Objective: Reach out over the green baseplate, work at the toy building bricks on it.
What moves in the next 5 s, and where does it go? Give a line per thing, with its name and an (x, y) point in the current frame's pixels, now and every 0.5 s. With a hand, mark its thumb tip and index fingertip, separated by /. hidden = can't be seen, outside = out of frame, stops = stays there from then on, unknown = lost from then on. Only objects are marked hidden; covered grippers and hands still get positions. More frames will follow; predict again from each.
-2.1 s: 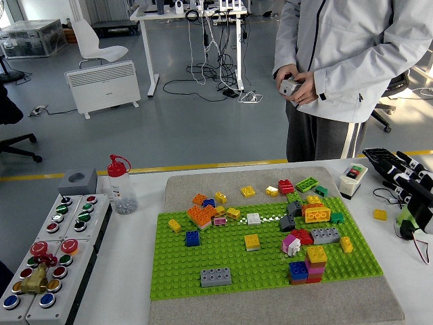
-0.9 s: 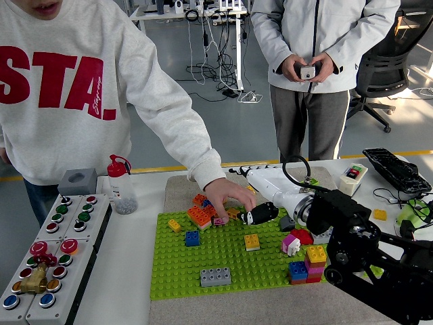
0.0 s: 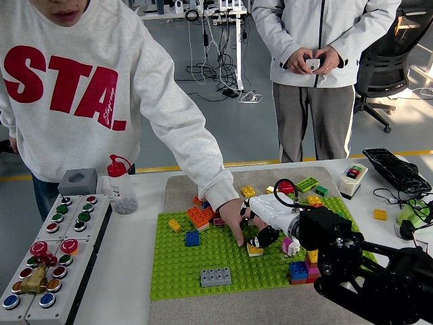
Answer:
yellow and white toy brick: (255, 248) (254, 248) (255, 248) (255, 248) (255, 248) (255, 248) (254, 248) (251, 245) (247, 236) (265, 216) (292, 221)
black and white robot hand: (248, 242)/(242, 215) (250, 246)/(244, 221) (252, 251)/(243, 225) (253, 255)/(244, 230) (256, 256)/(248, 232) (252, 256)/(245, 235) (255, 255)/(250, 239) (251, 251)/(247, 236) (247, 243)/(244, 227) (265, 223)/(261, 206) (293, 229)/(288, 211)
human hand, sweatshirt sleeve on the right: (240, 245)/(261, 232) (214, 173)/(221, 173) (111, 171)/(116, 173) (40, 176)/(47, 177) (41, 148)/(46, 149) (17, 151)/(22, 148) (0, 144)/(5, 145) (4, 154)/(10, 156) outside outside outside

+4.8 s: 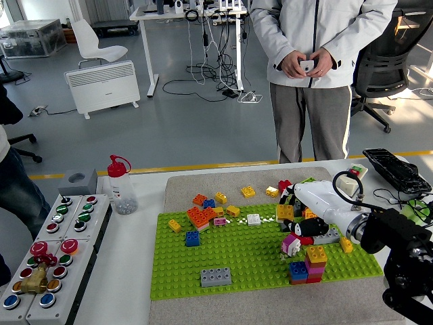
yellow and white toy brick: (285, 213) (304, 233) (313, 245) (317, 250) (318, 250) (320, 250) stops
black and white robot hand: (285, 221)/(281, 203) (305, 241)/(299, 222) (316, 253)/(308, 234) (318, 257)/(311, 239) (320, 257)/(313, 239) (322, 256)/(314, 238) (323, 256)/(316, 238) (324, 256)/(317, 238) (327, 259)/(319, 238) (327, 263)/(310, 233) (326, 258)/(311, 225)

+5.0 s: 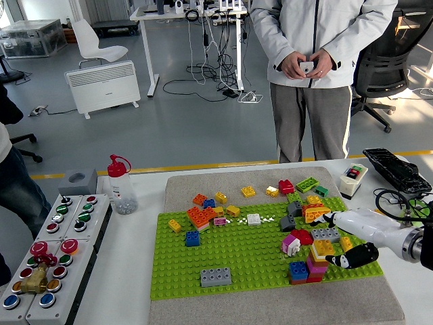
black and white robot hand: (326, 258)/(311, 225) (314, 248)/(303, 218) (315, 257)/(308, 236) (318, 259)/(311, 240) (316, 259)/(308, 242) (315, 259)/(307, 244) (316, 249)/(308, 234) (325, 223)/(318, 209) (325, 230)/(315, 219) (316, 246)/(306, 237) (315, 254)/(306, 247)

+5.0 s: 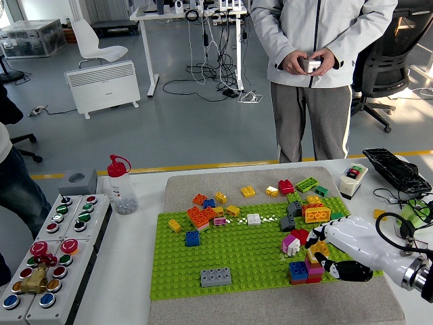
black and white robot hand: (315, 254)/(306, 247) (317, 256)/(308, 250) (317, 257)/(309, 252) (316, 257)/(309, 254) (316, 257)/(309, 255) (319, 231)/(311, 226) (344, 198)/(336, 177) (413, 187)/(400, 162) (426, 199)/(417, 181) (413, 204)/(419, 194) (406, 210)/(416, 201)
human hand, jacket sleeve on the left: (307, 56)/(305, 74) (307, 57)/(305, 74) (307, 57)/(305, 74) (307, 57)/(305, 74) (307, 57)/(305, 74) (306, 58)/(304, 76) (304, 64)/(301, 82) (306, 72)/(303, 89) stops
human hand, jacket sleeve on the right: (309, 57)/(312, 74) (310, 57)/(312, 74) (310, 58)/(312, 74) (310, 58)/(312, 74) (310, 58)/(312, 74) (308, 59)/(310, 75) (307, 66)/(309, 82) (309, 74)/(314, 90) stops

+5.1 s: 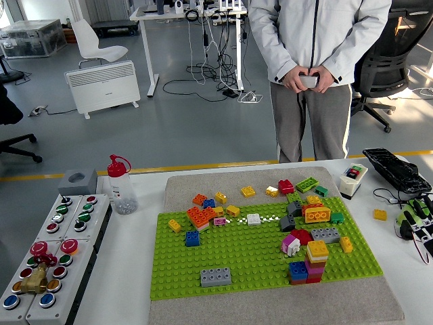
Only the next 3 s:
black and white robot hand: (405, 212)/(415, 202) (401, 216)/(409, 206) (403, 222)/(410, 214) (404, 225)/(412, 218) (404, 227)/(412, 219) (402, 229)/(406, 222) (401, 232)/(406, 222)
human hand, jacket sleeve on the left: (308, 72)/(304, 89) (307, 74)/(303, 90) (305, 77)/(301, 93) (305, 78)/(300, 93) (307, 81)/(302, 96) (305, 84)/(299, 99) (304, 85)/(298, 99)
human hand, jacket sleeve on the right: (310, 73)/(314, 89) (308, 74)/(312, 91) (308, 77)/(310, 94) (308, 78)/(310, 94) (310, 81)/(313, 96) (308, 83)/(312, 99) (307, 84)/(311, 99)

